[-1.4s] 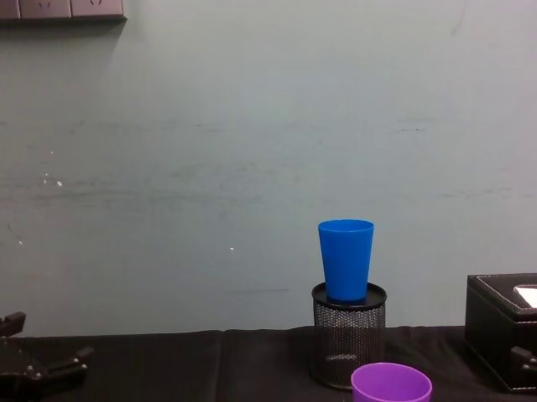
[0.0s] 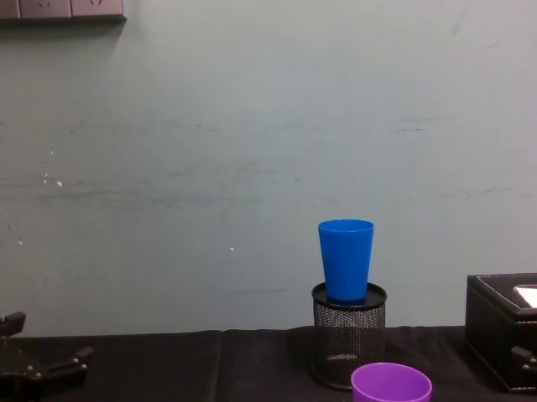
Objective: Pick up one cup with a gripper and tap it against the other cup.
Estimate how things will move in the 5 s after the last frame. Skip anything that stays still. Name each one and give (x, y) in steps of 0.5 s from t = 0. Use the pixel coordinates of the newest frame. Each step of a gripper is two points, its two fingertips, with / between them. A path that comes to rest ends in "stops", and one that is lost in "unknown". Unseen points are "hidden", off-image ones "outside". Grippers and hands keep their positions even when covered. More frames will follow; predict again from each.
purple plastic cup: (391, 400) (391, 400) (391, 400) (390, 400) (387, 400) (387, 398) (392, 378) (407, 337) stops
right gripper: (514, 354)/(535, 333) (475, 371)/(515, 353) (436, 388)/(493, 373) (395, 400)/(467, 387) (355, 400)/(427, 381) (348, 399)/(408, 381) (349, 372)/(412, 349) (361, 313)/(424, 295) stops

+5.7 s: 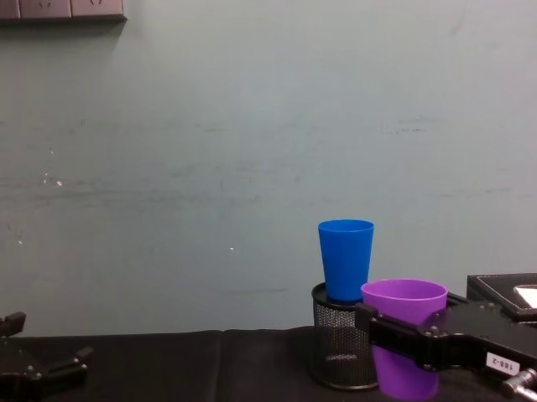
purple plastic cup: (405, 338) (405, 338) (405, 338) (405, 338) (405, 338) (405, 338) (404, 330) (396, 312) (371, 287) (363, 275) (364, 273)
right gripper: (358, 316)/(421, 296) (358, 316)/(421, 296) (358, 316)/(421, 296) (358, 316)/(421, 296) (358, 316)/(421, 296) (358, 316)/(421, 296) (358, 308)/(420, 289) (352, 291)/(411, 275) (332, 266)/(384, 255) (326, 255)/(376, 246) (327, 253)/(376, 245)

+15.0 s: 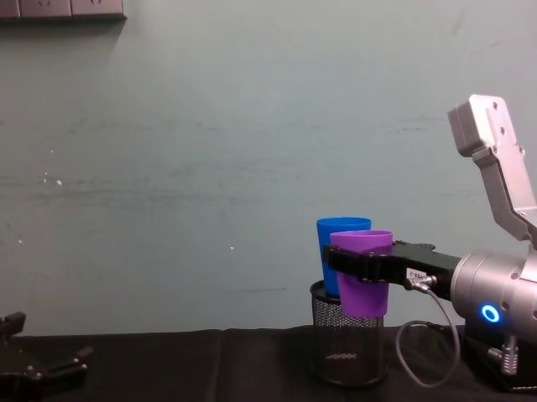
purple plastic cup: (362, 273) (362, 273) (362, 273) (362, 273) (362, 273) (365, 291) (372, 336) (379, 381) (381, 398) stops
right gripper: (326, 254)/(375, 245) (326, 254)/(375, 245) (326, 254)/(375, 245) (326, 254)/(375, 245) (326, 254)/(375, 245) (327, 273)/(379, 262) (331, 323)/(388, 307) (334, 372)/(398, 351) (331, 359)/(399, 338) (365, 336)/(435, 318) (409, 314)/(481, 301)

